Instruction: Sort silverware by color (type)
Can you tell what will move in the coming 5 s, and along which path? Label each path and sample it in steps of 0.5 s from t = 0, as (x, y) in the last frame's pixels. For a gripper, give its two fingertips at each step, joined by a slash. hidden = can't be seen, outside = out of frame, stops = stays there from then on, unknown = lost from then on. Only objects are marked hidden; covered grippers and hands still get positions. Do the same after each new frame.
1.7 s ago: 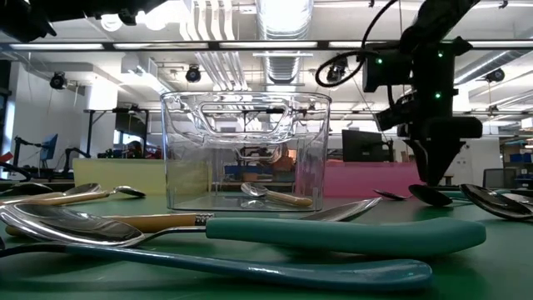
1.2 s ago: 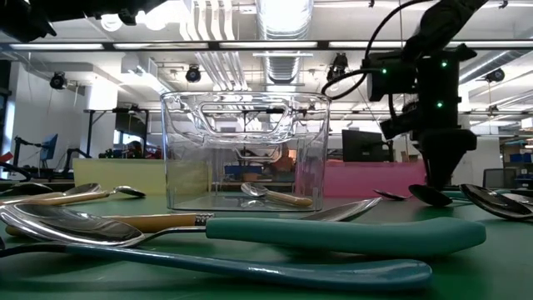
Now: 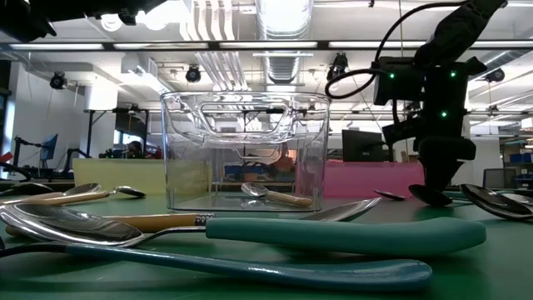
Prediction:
green-handled spoon: (425, 195) (419, 193) (419, 155) (354, 127) (341, 123) (345, 134) hidden hidden hidden hidden hidden
robot's right gripper: (435, 206)/(434, 204) (426, 195)/(425, 195) (396, 158)/(395, 158) (344, 131)/(344, 131) (324, 123)/(324, 123) (340, 137)/(340, 137) (345, 151)/(345, 150) (345, 164)/(344, 164) (345, 174)/(345, 174) stops

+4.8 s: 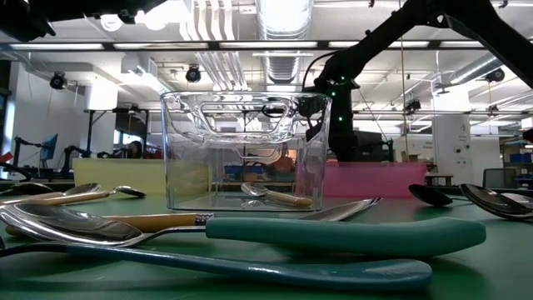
robot's left gripper: outside outside outside outside outside outside outside (182, 1)/outside (188, 53)/(188, 44) (158, 20)/(157, 5) (77, 90)/(81, 80)
robot's right gripper: (343, 175)/(343, 174) (346, 181)/(345, 181) (342, 182)/(342, 181) (341, 182)/(341, 181) (342, 187)/(342, 186) (342, 188)/(342, 186) (344, 177)/(344, 175) (324, 122)/(325, 122) (317, 71)/(317, 72) (325, 71)/(325, 71) (330, 84)/(330, 84)

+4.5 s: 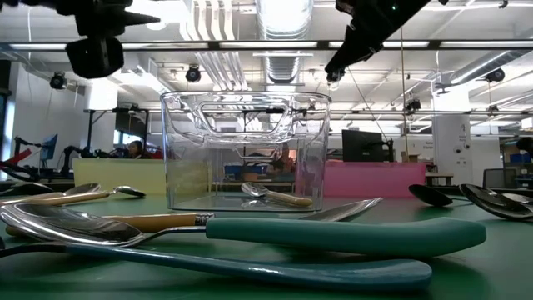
blue-handled spoon: (17, 191) (17, 191) (17, 191) (17, 191) (17, 191) (17, 191) (17, 191) (17, 191) (35, 145) (58, 87) hidden
robot's left gripper: (158, 20)/(157, 5) (77, 90)/(81, 80) outside outside outside/(2, 170) (3, 171)/(24, 169) outside/(20, 189) (3, 200)/(15, 202) (18, 196)/(19, 196) (108, 88)/(109, 88) outside
robot's right gripper: (325, 71)/(325, 71) (330, 84)/(330, 84) (323, 77)/(323, 78) (322, 75)/(322, 76) (321, 80)/(321, 80) (322, 80)/(322, 80) (322, 80)/(322, 80) (322, 81)/(322, 81) (322, 82)/(322, 82) (320, 80)/(320, 80) (304, 54)/(304, 54)

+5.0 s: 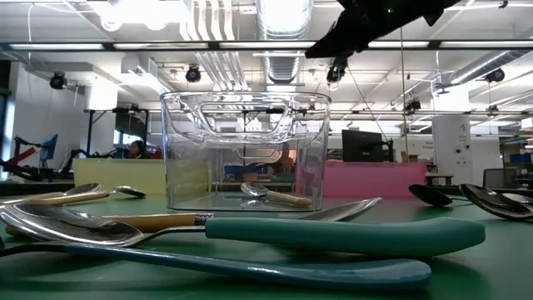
blue-handled spoon: hidden (168, 7) (186, 14) (203, 22) (218, 26) (225, 26) (227, 34) (238, 40) (259, 30) (271, 28) (282, 27)
robot's left gripper: outside outside outside outside outside outside outside (216, 8)/outside (204, 4)/outside outside outside
robot's right gripper: (304, 54)/(304, 54) (264, 26)/(264, 26) (234, 22)/(234, 23) (219, 16)/(215, 35) (212, 17)/(209, 35) (209, 30)/(209, 30) (210, 50)/(211, 50) (237, 74)/(237, 74) (279, 57)/(279, 57) (298, 40)/(298, 40) (303, 38)/(303, 38)

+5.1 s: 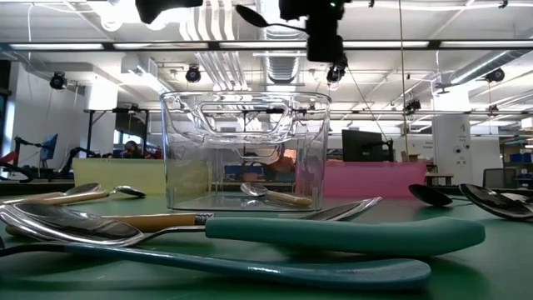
blue-handled spoon: (285, 27) (291, 40) (297, 50) (298, 50) (298, 52) (297, 54) (296, 52) (295, 51) (291, 54) (258, 72) (213, 94)
robot's left gripper: (201, 2)/outside (219, 21)/outside (246, 52)/(248, 25) (263, 56)/(266, 31) (265, 53)/(266, 48) (265, 50)/(265, 50) (265, 51)/(265, 51) (264, 52)/(264, 52) (259, 57)/(259, 57) (245, 67)/(245, 67) (195, 95)/(195, 95)
robot's right gripper: (312, 40)/(312, 40) (332, 50)/(332, 50) (325, 55)/(325, 55) (325, 55)/(325, 55) (325, 53)/(325, 53) (324, 60)/(323, 55) (324, 64)/(323, 56) (324, 65)/(323, 54) (322, 63)/(325, 53) (321, 63)/(326, 54) (323, 68)/(328, 59)

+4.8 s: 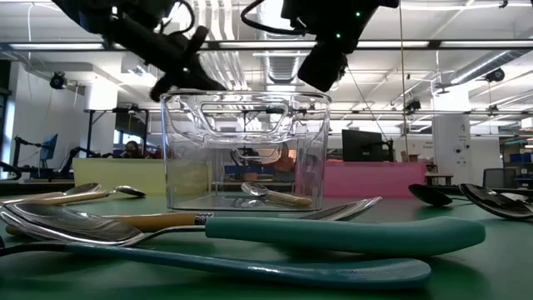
blue-handled spoon: (227, 88) (193, 103) (176, 111) (159, 117) (155, 120) (155, 129) (156, 134) (157, 133) (159, 126) (156, 132) (153, 139)
robot's left gripper: (214, 87)/(214, 87) (182, 97)/(182, 97) (175, 97)/(175, 97) (154, 109)/(154, 109) (138, 108)/(138, 108) (136, 121)/(136, 121) (146, 124)/(146, 124) (147, 120)/(147, 120) (152, 114)/(152, 114) (148, 118)/(148, 118) (145, 127)/(145, 127)
robot's right gripper: (322, 66)/(327, 57) (325, 70)/(330, 61) (325, 70)/(330, 61) (325, 70)/(330, 61) (325, 70)/(330, 61) (325, 75)/(331, 68) (354, 60)/(359, 54) (363, 42)/(367, 40) (254, 33)/(257, 32) outside outside

